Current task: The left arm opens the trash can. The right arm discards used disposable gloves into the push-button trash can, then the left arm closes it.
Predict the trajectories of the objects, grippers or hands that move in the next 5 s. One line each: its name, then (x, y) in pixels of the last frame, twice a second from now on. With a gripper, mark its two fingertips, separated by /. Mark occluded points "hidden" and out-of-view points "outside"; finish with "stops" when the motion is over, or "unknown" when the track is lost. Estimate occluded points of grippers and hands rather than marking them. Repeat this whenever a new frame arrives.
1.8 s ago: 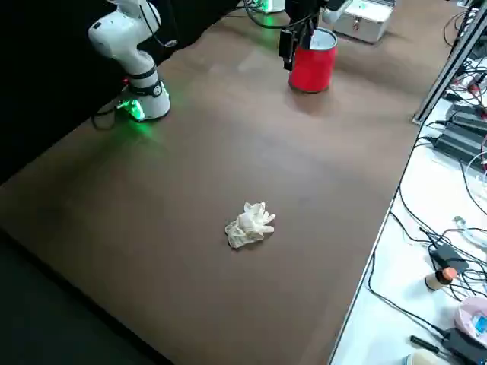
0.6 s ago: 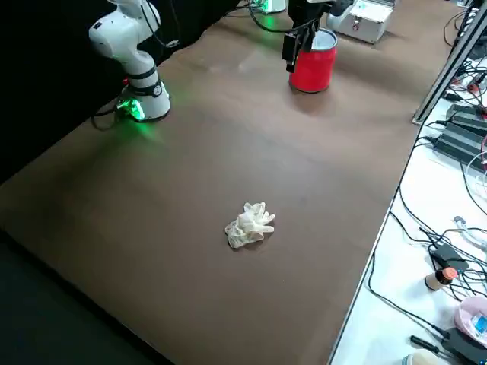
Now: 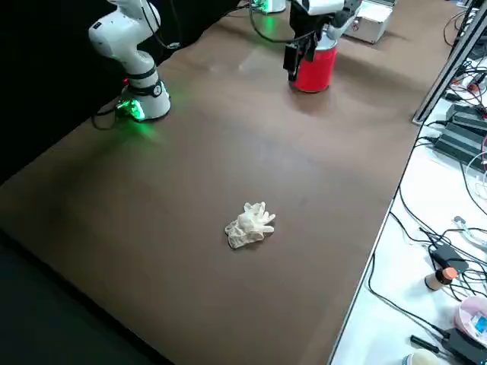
white disposable gloves: (249, 225) (249, 225) (249, 225) (249, 225) (249, 225) (248, 226) (247, 227) (247, 227) (254, 218) (269, 192) (292, 146)
robot's left gripper: outside outside outside (331, 21)/(331, 21) (323, 32)/(323, 31) (319, 40)/(319, 40) (317, 44)/(317, 44) (317, 46)/(317, 46) (317, 46)/(317, 46) (320, 33)/(320, 33) (338, 6)/(343, 5)
robot's right gripper: (292, 82)/(307, 63) (254, 167)/(278, 149) (249, 201)/(270, 183) (224, 233)/(250, 220) (239, 227)/(266, 221) (240, 229)/(267, 223) (239, 230)/(263, 224) (248, 230)/(253, 229) (252, 220)/(253, 220) (266, 192)/(266, 191) (302, 144)/(302, 143)

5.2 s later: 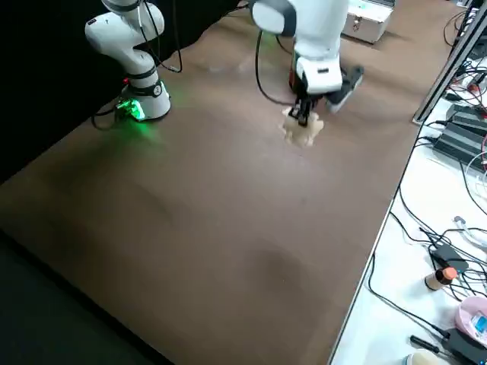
white disposable gloves: (301, 128) (311, 78) (318, 46) (319, 41) (318, 35) (319, 31) (320, 28) (320, 29) (318, 33) (317, 36) (316, 38)
robot's right gripper: (302, 123)/(303, 122) (318, 63)/(319, 62) (318, 46)/(318, 46) (323, 40)/(323, 39) (322, 32)/(322, 31) (322, 32)/(322, 31) (324, 27)/(324, 27) (323, 29)/(323, 29) (319, 39)/(320, 38) (318, 41)/(318, 40) (319, 37)/(319, 37)

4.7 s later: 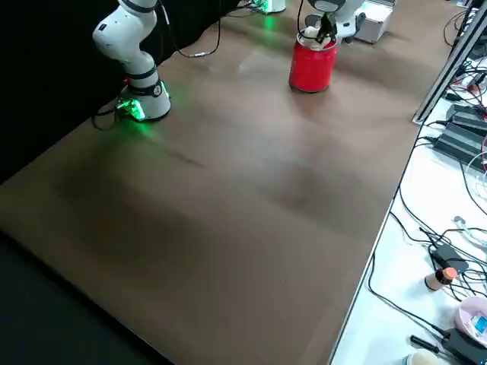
robot's right gripper: (318, 39)/(319, 38) (318, 38)/(318, 37) (317, 40)/(317, 40) (317, 40)/(318, 39) (317, 39)/(318, 39) (315, 43)/(320, 35) (313, 47)/(324, 29) (315, 46)/(328, 28) (318, 47)/(332, 29) (315, 93)/(333, 76) (304, 121)/(324, 103)

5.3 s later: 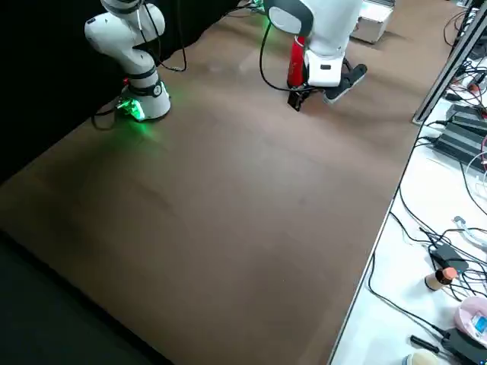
gray trash can lid: hidden hidden (314, 27) (314, 27) (314, 28) (316, 37) stops
robot's left gripper: (343, 3)/(343, 3) (333, 11)/(333, 11) (329, 16)/(329, 16) (321, 26)/(321, 26) (318, 33)/(318, 33) (315, 39)/(315, 39) (314, 40)/(314, 40) (313, 43)/(313, 43) (313, 44)/(313, 44) (315, 42)/(315, 42) (316, 34)/(316, 34)
robot's right gripper: (296, 109)/(318, 92) (298, 101)/(321, 82) (295, 62)/(319, 44) (295, 58)/(320, 44) (295, 69)/(319, 56) (287, 51)/(309, 36) (283, 61)/(301, 44) (284, 61)/(301, 44) (287, 58)/(303, 41) (289, 56)/(305, 39) (290, 55)/(306, 38)

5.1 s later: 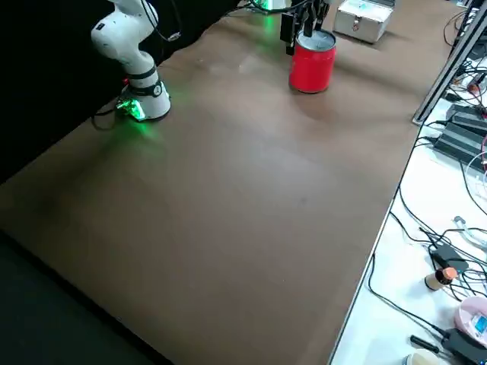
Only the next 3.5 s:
robot's left gripper: (318, 29)/(318, 28) (337, 7)/(339, 2) outside outside outside stops

